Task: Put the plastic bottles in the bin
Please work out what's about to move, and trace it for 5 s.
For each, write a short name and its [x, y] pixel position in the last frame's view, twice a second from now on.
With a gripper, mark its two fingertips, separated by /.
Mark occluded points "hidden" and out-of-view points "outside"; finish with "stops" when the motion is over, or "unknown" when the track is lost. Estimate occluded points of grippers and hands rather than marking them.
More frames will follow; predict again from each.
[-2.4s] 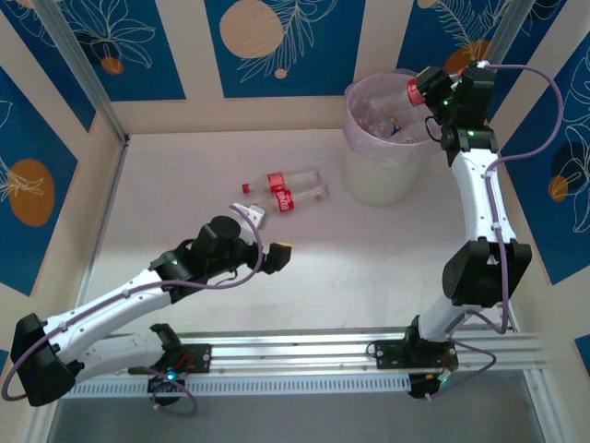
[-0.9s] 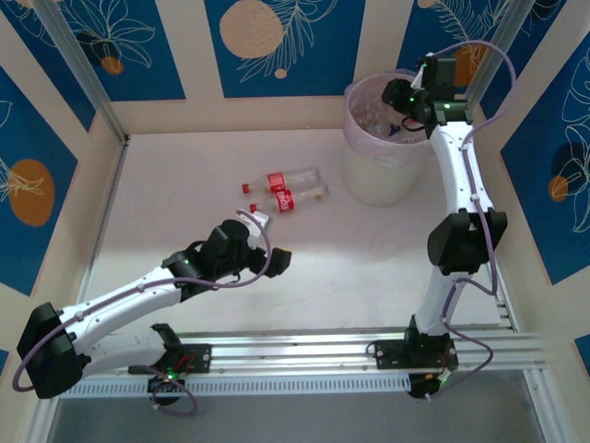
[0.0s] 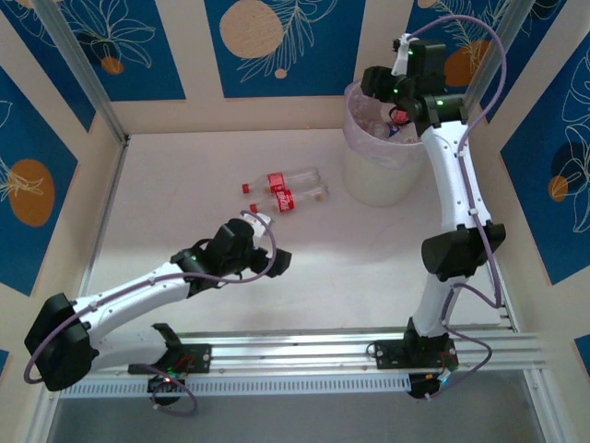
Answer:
clear bottle with red label: [292, 198] [292, 198] [292, 198] [292, 198] [295, 199] [297, 201] [301, 204] [307, 211] [313, 219] [314, 222] [326, 204]
robot's left gripper: [257, 240]/[286, 253] [252, 236]/[281, 248] [250, 229]/[279, 241] [259, 200]/[285, 216] [271, 198]/[292, 217] [273, 198]/[292, 218] [275, 210]/[290, 224] [275, 221]/[287, 231] [287, 237]/[299, 248] [291, 241]/[304, 251] [282, 233]/[306, 251]
robot's right gripper: [368, 79]/[388, 82] [358, 104]/[373, 105] [362, 98]/[387, 103] [385, 131]/[416, 138] [397, 190]/[427, 199] [388, 201]/[416, 213] [385, 203]/[411, 215] [378, 205]/[402, 218] [344, 198]/[367, 210] [329, 197]/[344, 205] [335, 191]/[348, 198]

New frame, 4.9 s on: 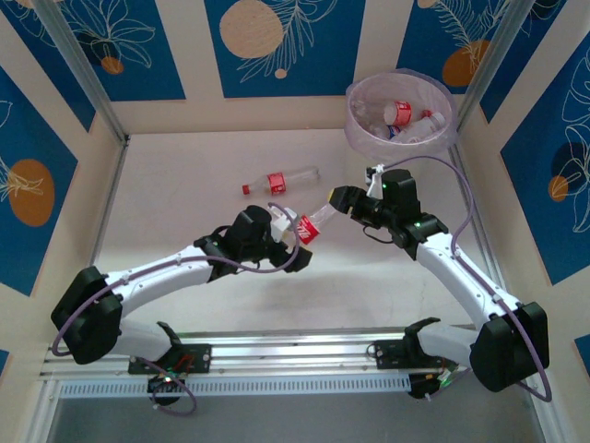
clear bottle with red label: [315, 222] [371, 131] [416, 105] [415, 112] [411, 125] [412, 128] [409, 125] [407, 125] [406, 125] stops
robot's left gripper: [286, 235]/[309, 253] [251, 213]/[282, 231] [247, 221]/[277, 238] [246, 223]/[277, 239] [247, 224]/[278, 240] [248, 226]/[279, 241] [247, 227]/[278, 242] [244, 229]/[274, 244] stops
robot's right gripper: [332, 196]/[345, 203] [402, 110]/[415, 119] [455, 90]/[466, 104] [446, 90]/[458, 104] [428, 89]/[449, 109] [439, 89]/[465, 104] [438, 102]/[453, 110] [432, 93]/[445, 100] [419, 91]/[445, 101] [427, 93]/[449, 99] [424, 104]/[437, 108]

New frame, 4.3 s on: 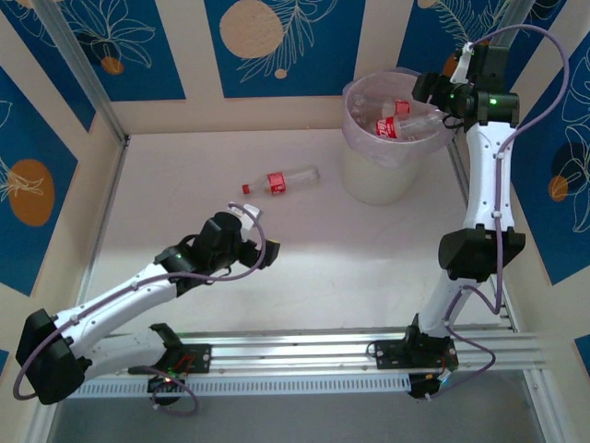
clear bottle with red label: [283, 181] [283, 181] [283, 181] [283, 181] [283, 181] [284, 182] [286, 185] [289, 193] [292, 203] [294, 213] [296, 214]
robot's left gripper: [242, 228]/[273, 242] [242, 228]/[273, 242] [242, 228]/[272, 241] [239, 214]/[270, 226] [253, 173]/[279, 185] [263, 176]/[287, 188] [263, 186]/[283, 197] [265, 196]/[279, 203] [264, 213]/[279, 220] [278, 231]/[290, 240] [280, 232]/[293, 240]
robot's right gripper: [422, 89]/[451, 98] [424, 105]/[439, 109] [424, 101]/[436, 106] [418, 91]/[446, 101] [417, 115]/[450, 125] [404, 169]/[435, 179] [396, 184]/[423, 195] [394, 191]/[420, 203] [370, 189]/[392, 201] [319, 185]/[340, 194] [314, 186]/[326, 191]

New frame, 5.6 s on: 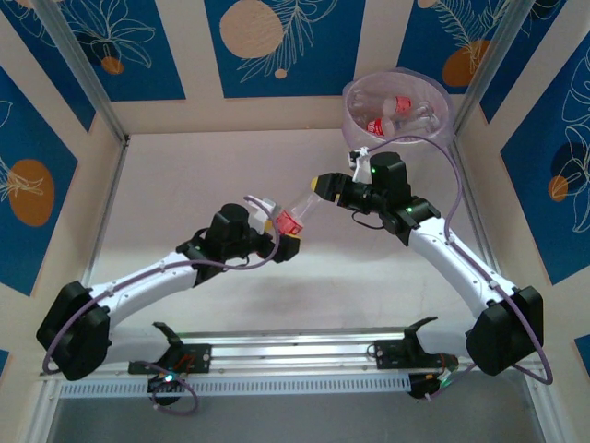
clear bottle with red label: [391, 106] [391, 106] [391, 106] [391, 106] [392, 108] [396, 114] [399, 118] [395, 114] stops
clear bottle with red label: [297, 213] [311, 178] [355, 67] [411, 54] [417, 66] [404, 84] [389, 98] [377, 101] stops
robot's left gripper: [275, 225]/[299, 239] [243, 218]/[271, 233] [226, 219]/[257, 231] [226, 219]/[256, 231] [226, 220]/[257, 232] [226, 221]/[257, 233] [226, 222]/[256, 234] [227, 223]/[257, 234] [227, 224]/[257, 235] [227, 224]/[258, 235] [208, 230]/[240, 231]
robot's right gripper: [315, 184]/[327, 189] [328, 146]/[344, 146] [363, 44]/[390, 33] [417, 21]/[443, 13] [436, 41]/[458, 43] [423, 61]/[439, 68] [421, 76]/[441, 85] [432, 79]/[461, 87] [429, 111]/[442, 116] [442, 105]/[466, 116] [448, 112]/[465, 122]

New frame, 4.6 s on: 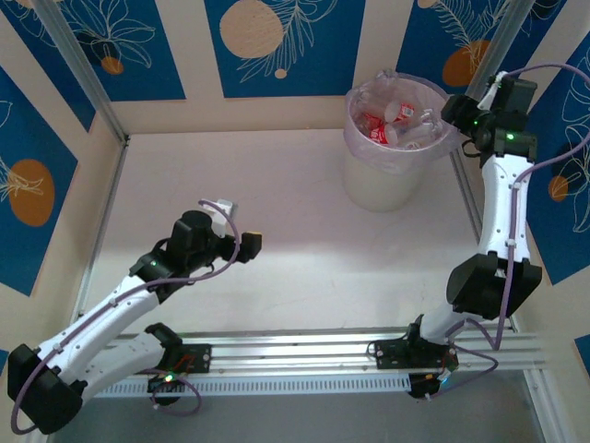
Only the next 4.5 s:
white bin with pink liner: [395, 141] [394, 141] [374, 143] [350, 146] [325, 159] [300, 173] stops
clear bottle with red label: [395, 112] [394, 112] [374, 114] [350, 116] [325, 129] [300, 142] stops
clear bottle with red label: [396, 138] [396, 137] [373, 141] [346, 146] [322, 160] [298, 174] stops
clear bottle with red label: [376, 102] [375, 102] [356, 105] [333, 108] [303, 124] [274, 139] stops
robot's left gripper: [226, 225]/[257, 234] [204, 231]/[236, 231] [204, 236]/[235, 235] [194, 239]/[225, 236] [189, 241]/[221, 236] [181, 238]/[214, 232] [164, 229]/[198, 224] [166, 217]/[199, 216] [168, 208]/[201, 207] [171, 211]/[203, 211]
robot's right gripper: [451, 108]/[474, 119] [446, 112]/[462, 122] [418, 125]/[432, 132] [381, 133]/[395, 138] [350, 146]/[363, 150] [338, 148]/[361, 154] [387, 188]/[416, 197] [390, 214]/[419, 222] [383, 204]/[413, 207] [378, 211]/[407, 213]

